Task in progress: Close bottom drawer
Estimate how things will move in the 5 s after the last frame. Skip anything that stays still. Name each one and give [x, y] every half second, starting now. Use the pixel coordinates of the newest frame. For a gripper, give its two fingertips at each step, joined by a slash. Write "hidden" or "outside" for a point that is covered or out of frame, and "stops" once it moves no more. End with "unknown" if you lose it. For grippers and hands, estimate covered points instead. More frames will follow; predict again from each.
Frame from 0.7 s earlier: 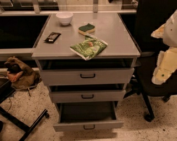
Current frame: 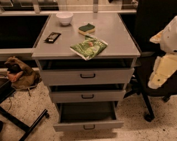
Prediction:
robot gripper: [151, 86]/[150, 40] [143, 96]/[143, 53] [134, 106]/[136, 66] [125, 114]/[129, 76] [111, 123]/[117, 91] [101, 130]/[108, 101] [97, 135]/[105, 108] [94, 139]/[102, 115] [92, 140]/[100, 120] [90, 140]/[98, 124] [89, 140]/[97, 126]

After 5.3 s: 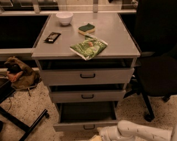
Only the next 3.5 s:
gray drawer with black handle: [88, 116] [88, 116] [88, 116] [88, 116] [88, 115] [88, 109] [88, 106] [87, 104]
robot gripper: [88, 140]/[97, 129] [86, 140]/[95, 133] [85, 140]/[94, 134] [85, 139]/[95, 130] [86, 135]/[97, 125] [87, 131]/[98, 121] [85, 128]/[96, 116] [83, 124]/[94, 113]

